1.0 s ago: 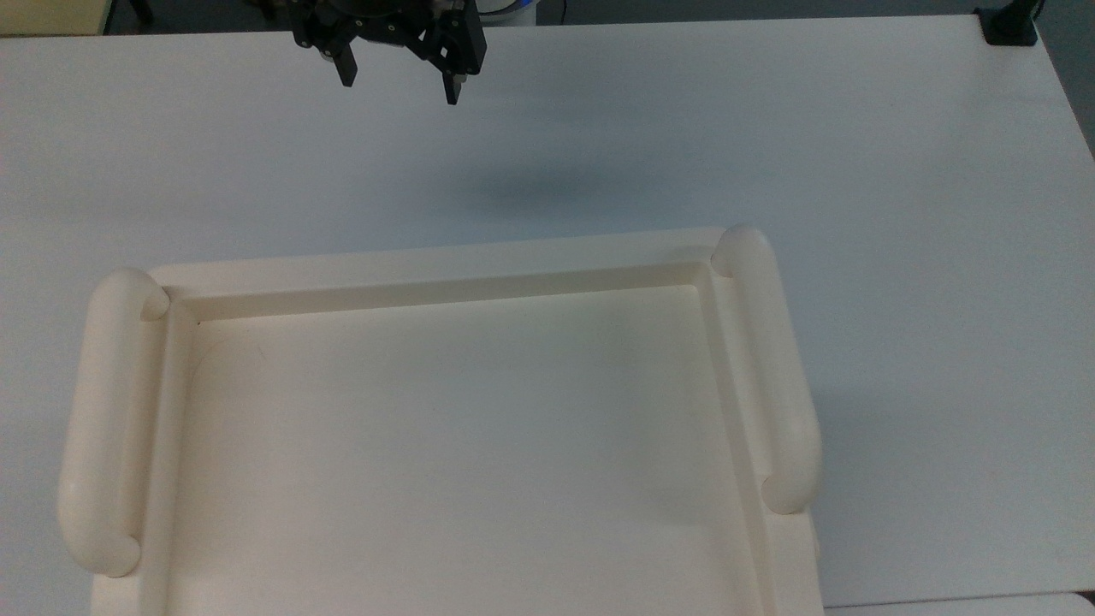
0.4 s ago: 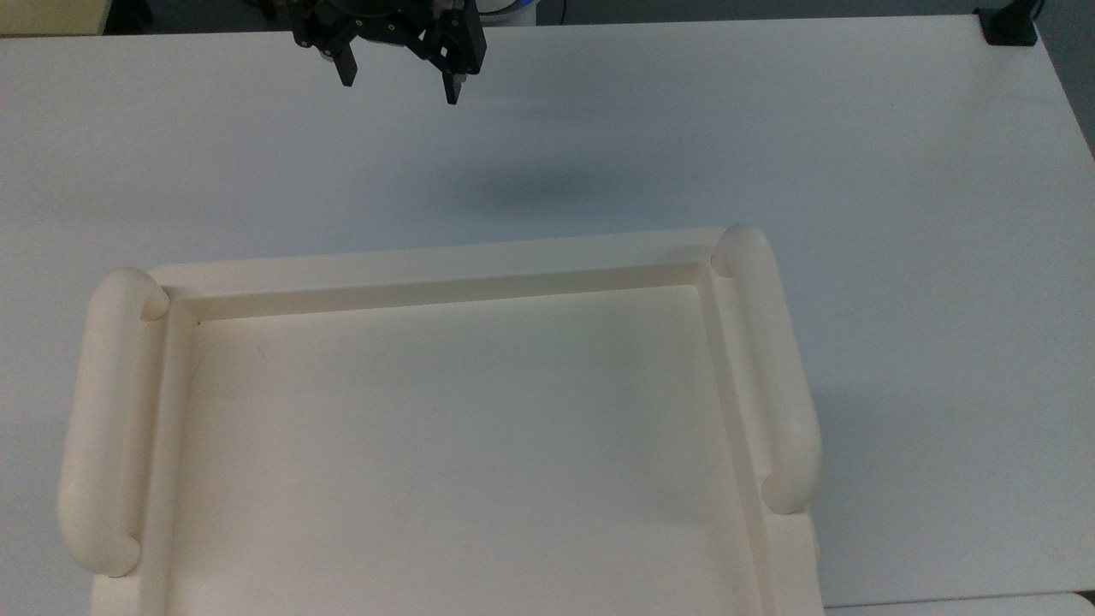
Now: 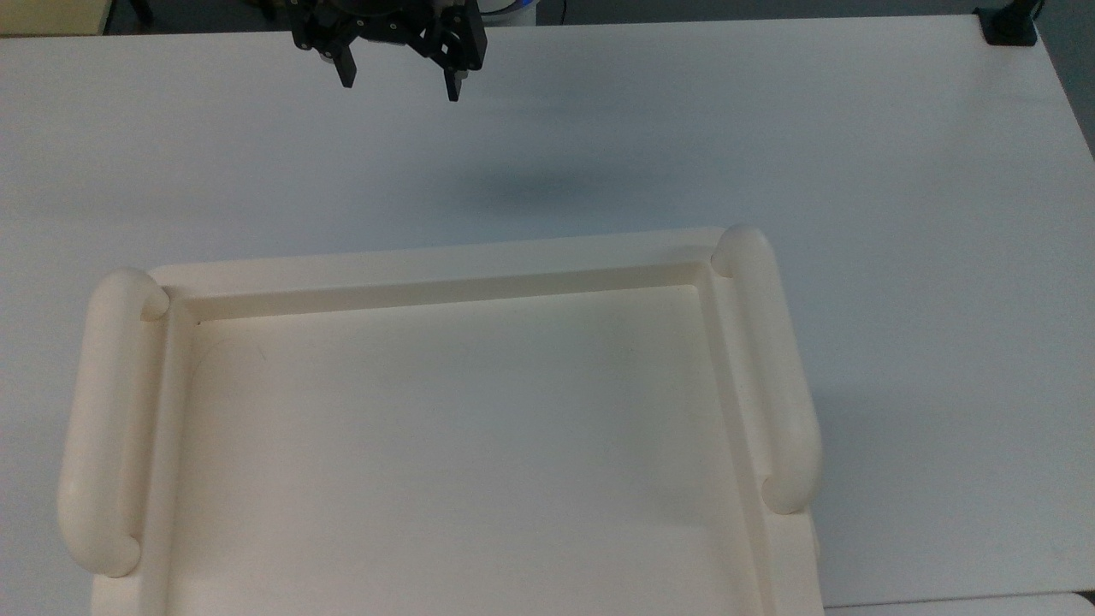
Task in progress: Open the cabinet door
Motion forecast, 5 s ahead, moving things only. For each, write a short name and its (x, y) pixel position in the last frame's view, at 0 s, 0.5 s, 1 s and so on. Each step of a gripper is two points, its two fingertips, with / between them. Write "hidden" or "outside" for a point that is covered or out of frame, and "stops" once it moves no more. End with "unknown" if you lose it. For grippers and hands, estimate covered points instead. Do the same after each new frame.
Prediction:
cream cabinet door: hidden hidden hidden hidden hidden hidden hidden hidden hidden (445, 243) (380, 205)
gripper: (359, 87)/(454, 100) (359, 90)/(455, 94) (354, 113)/(456, 103) (397, 149)/(509, 134) (518, 252)/(630, 232) (542, 328)/(639, 315) (604, 328)/(636, 323) (611, 324)/(633, 321) (600, 277)/(622, 274) (539, 177)/(560, 174) (393, 101)/(460, 85)

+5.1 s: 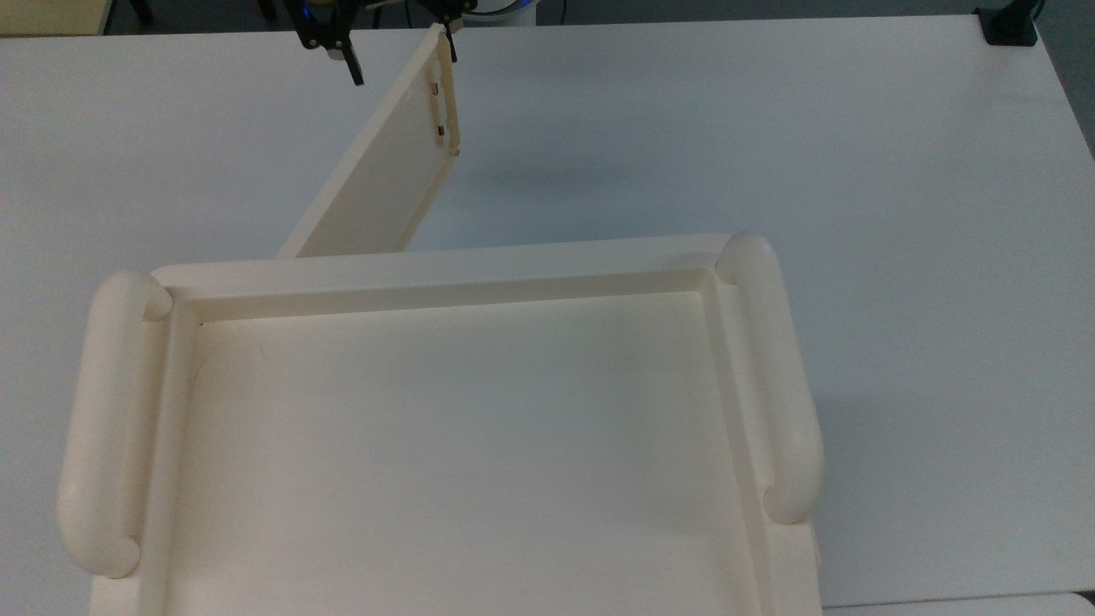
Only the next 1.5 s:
cream cabinet door: (368, 198) (324, 181) (294, 175) (285, 175)
gripper: (369, 85)/(451, 66) (308, 10)/outside outside (361, 18)/(461, 16)

